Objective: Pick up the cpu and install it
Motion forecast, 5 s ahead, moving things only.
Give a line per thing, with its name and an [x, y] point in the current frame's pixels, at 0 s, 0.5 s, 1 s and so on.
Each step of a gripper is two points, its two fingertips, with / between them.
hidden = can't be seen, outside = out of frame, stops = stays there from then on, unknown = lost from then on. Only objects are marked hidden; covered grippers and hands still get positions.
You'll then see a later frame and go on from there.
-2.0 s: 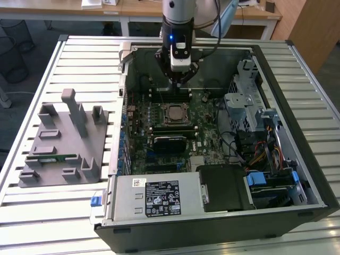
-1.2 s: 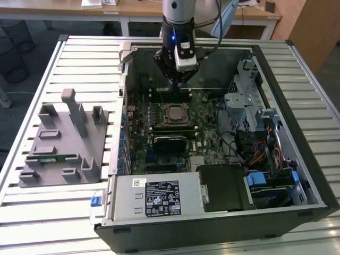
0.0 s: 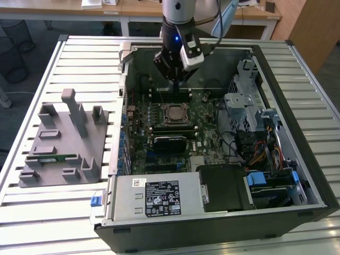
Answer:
black robot gripper: [175, 95]/[177, 94] [174, 94]/[177, 93] [174, 94]/[177, 93] [173, 94]/[176, 93] [170, 94]/[173, 93] [165, 94]/[167, 93] [160, 94]/[163, 93] [157, 94]/[160, 92] [155, 94]/[157, 93] [154, 93]/[157, 92] [156, 92]/[159, 91]

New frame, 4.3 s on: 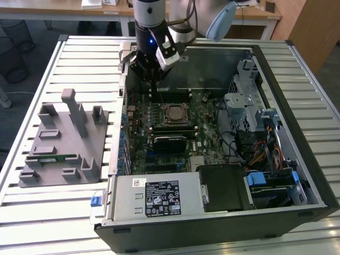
thin metal CPU socket lever: [161, 97] [162, 96] [163, 96] [164, 96] [170, 98] [173, 99] stops
black robot gripper: [153, 94]/[156, 93] [155, 92]/[158, 91] [158, 91]/[161, 90] [161, 89]/[163, 88] [165, 89]/[168, 88] [168, 89]/[171, 88] [169, 90]/[172, 89] [170, 92]/[172, 91] [171, 93]/[173, 92] [173, 94]/[175, 93] [175, 96]/[177, 95]

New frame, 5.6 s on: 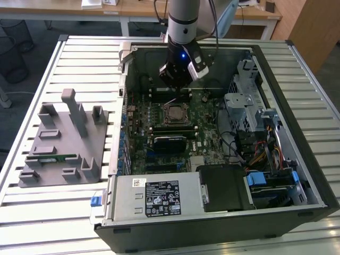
black robot gripper: [177, 99]/[180, 98] [177, 100]/[180, 99] [178, 102]/[181, 101] [178, 103]/[181, 102] stops

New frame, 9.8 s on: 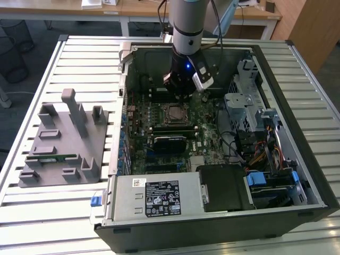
black robot gripper: [180, 105]/[183, 104] [180, 101]/[183, 100] [181, 98]/[184, 97] [182, 96]/[184, 95] [182, 100]/[185, 99] [182, 105]/[185, 104] [182, 109]/[184, 108] [181, 113]/[183, 112] [179, 116]/[181, 115] [177, 119]/[179, 118] [175, 120]/[177, 119]

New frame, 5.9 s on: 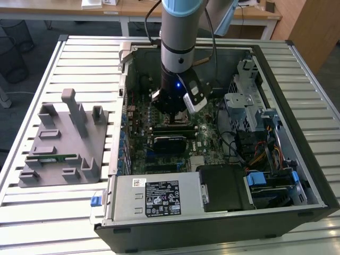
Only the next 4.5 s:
black robot gripper: [171, 123]/[174, 122] [169, 124]/[172, 123] [168, 126]/[171, 125] [166, 127]/[169, 126] [166, 127]/[168, 126] [165, 128]/[168, 127] [164, 128]/[167, 127] stops

